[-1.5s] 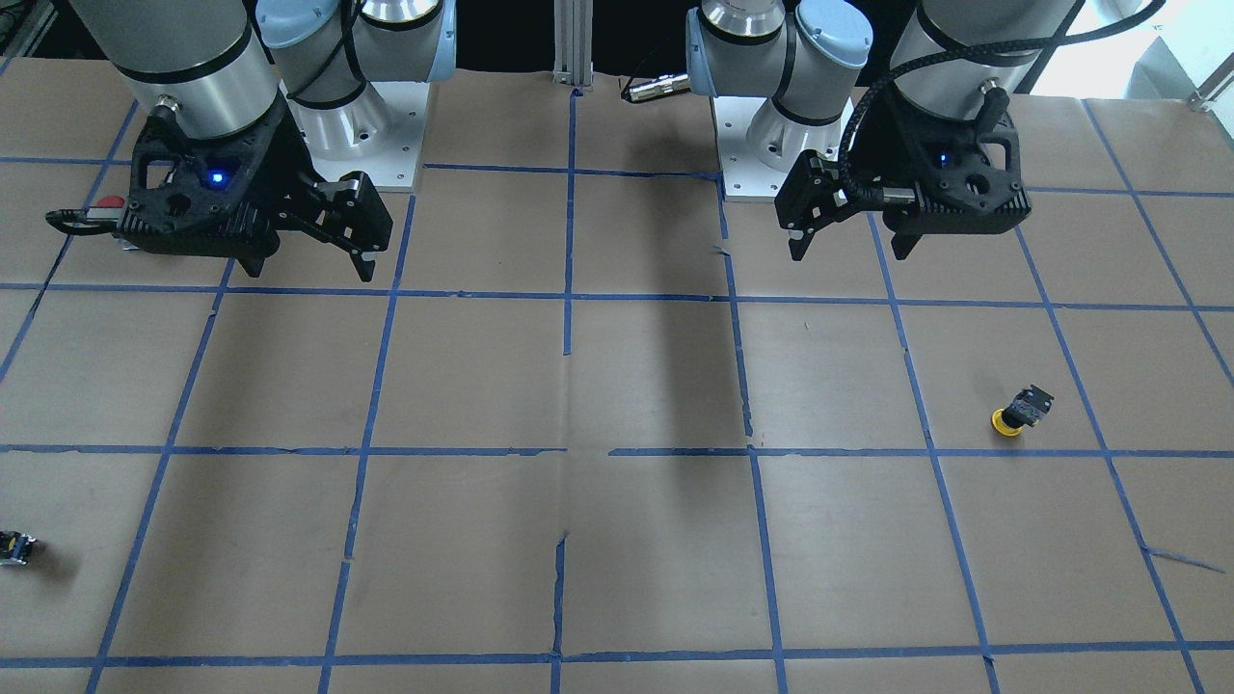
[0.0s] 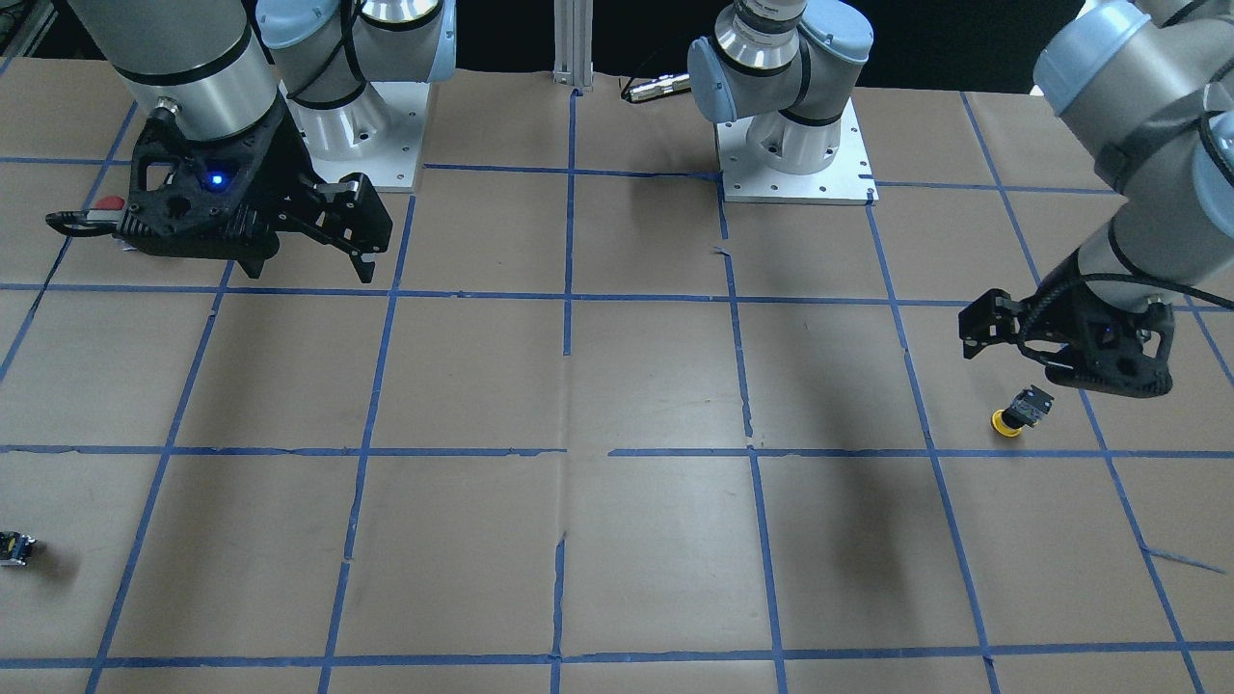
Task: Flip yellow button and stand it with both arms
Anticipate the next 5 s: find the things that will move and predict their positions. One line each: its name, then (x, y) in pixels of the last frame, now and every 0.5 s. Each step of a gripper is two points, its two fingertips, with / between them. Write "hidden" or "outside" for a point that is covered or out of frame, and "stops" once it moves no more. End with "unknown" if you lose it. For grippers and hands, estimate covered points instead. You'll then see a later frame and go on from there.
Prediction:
yellow push button: (1022, 411) (1022, 411) (1022, 411) (1022, 411) (1025, 413) (1027, 416) (966, 387) (880, 347) (761, 292) (643, 238) (544, 195)
robot's left gripper: (1065, 373)/(986, 357) (1084, 397)/(1013, 368) (1079, 414)/(1016, 378) (1057, 420)/(996, 385) (1053, 419)/(999, 388) (1041, 414)/(1014, 398) (1022, 394)/(995, 376) (901, 348)/(880, 325) (786, 275)/(774, 247) (665, 234)/(660, 199) (552, 202)/(552, 166)
robot's right gripper: (365, 272)/(265, 267) (366, 271)/(266, 267) (366, 272)/(266, 267) (366, 272)/(266, 267) (366, 272)/(266, 267) (366, 272)/(266, 267) (366, 272)/(266, 268) (363, 272)/(263, 268) (318, 271)/(222, 263) (260, 207)/(184, 191) (269, 195)/(201, 177)

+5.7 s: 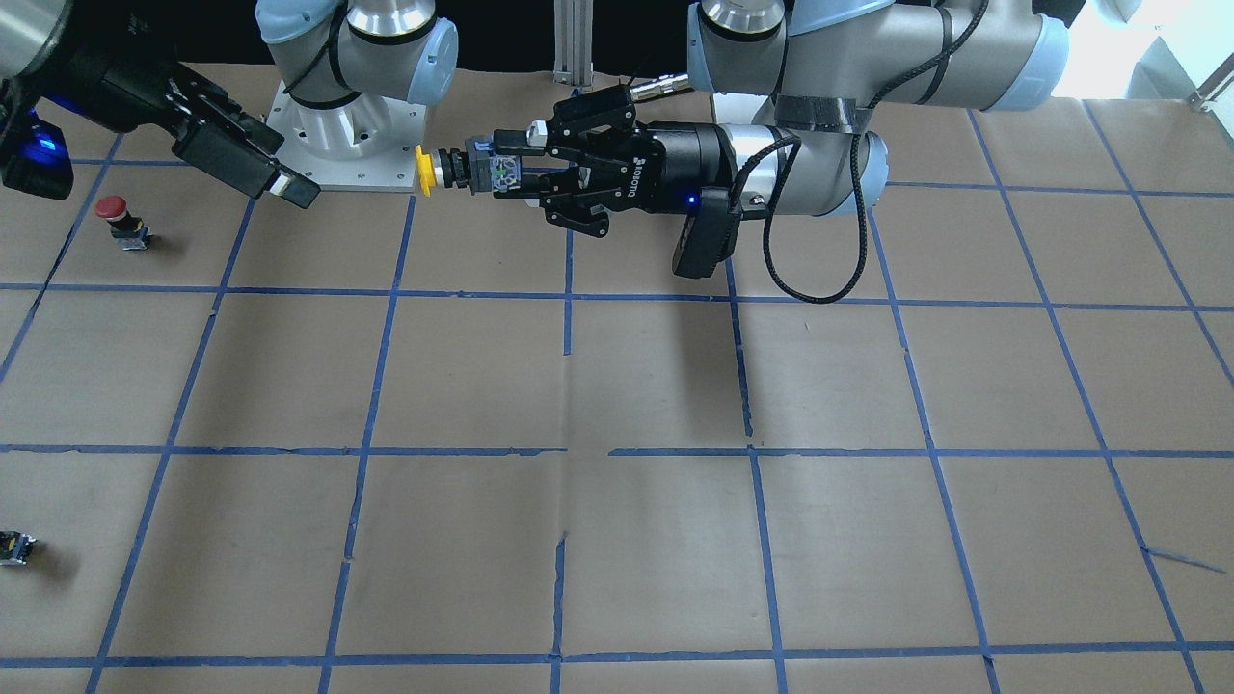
yellow push button: (470, 172) (468, 173) (465, 174) (462, 175) (460, 171) (453, 171) (431, 175) (392, 184) (295, 200) (198, 216) (142, 245)
robot's left gripper: (490, 181)/(492, 144) (485, 180)/(487, 143) (484, 188)/(487, 151) (484, 189)/(487, 152) (484, 183)/(486, 145) (491, 199)/(497, 128) (515, 203)/(518, 117) (598, 250)/(578, 177) (722, 343)/(667, 293) (833, 353)/(758, 324) (831, 324)/(749, 309)
robot's right gripper: (314, 195)/(285, 147) (350, 188)/(347, 116) (425, 203)/(425, 125) (440, 208)/(439, 138) (445, 199)/(445, 165) (435, 203)/(434, 169) (428, 207)/(423, 176) (399, 211)/(377, 193) (352, 207)/(319, 202) (254, 221)/(217, 229) (140, 236)/(105, 256)

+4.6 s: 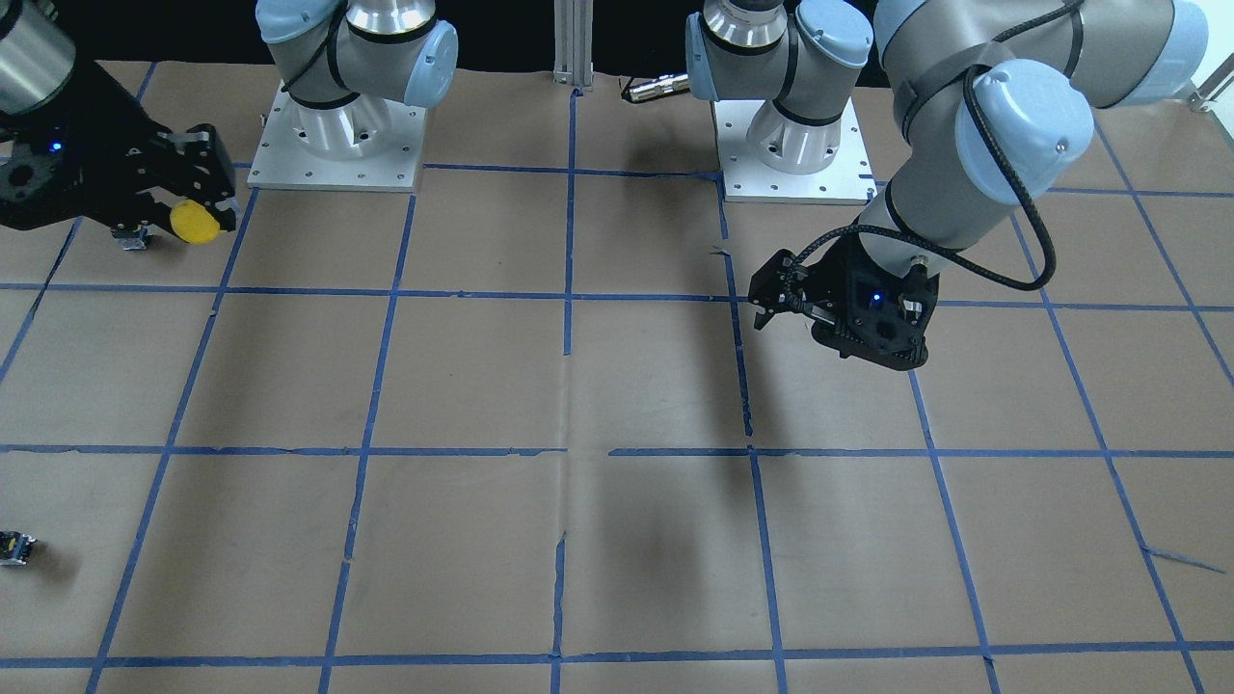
yellow push button: (185, 218) (135, 249) (84, 280) (61, 305) (62, 325) (67, 339) (78, 338) (88, 338) hidden hidden hidden
robot's left gripper: (836, 348)/(759, 322) (832, 320)/(749, 306) (838, 308)/(752, 294) (834, 303)/(749, 296) (842, 296)/(756, 290) stops
robot's right gripper: (237, 223)/(199, 234) (127, 240)/(92, 261) (88, 261)/(60, 287) (82, 292)/(63, 319) (77, 317)/(58, 342) (93, 323)/(75, 347) (108, 319)/(90, 345) (104, 295)/(66, 353) (78, 298)/(34, 362) (155, 290)/(108, 361) (283, 285)/(222, 355)

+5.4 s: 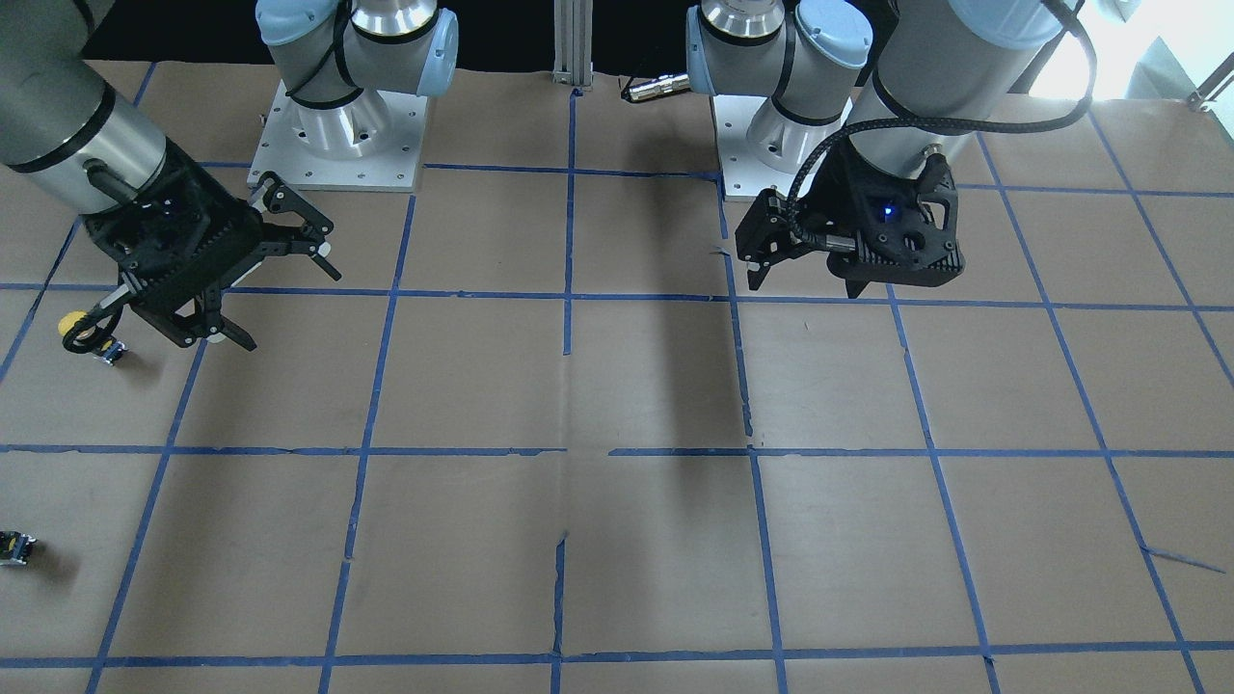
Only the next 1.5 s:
robot's right gripper: (334, 275)/(258, 338) (348, 245)/(252, 285) (372, 236)/(267, 241) (383, 245)/(277, 239)

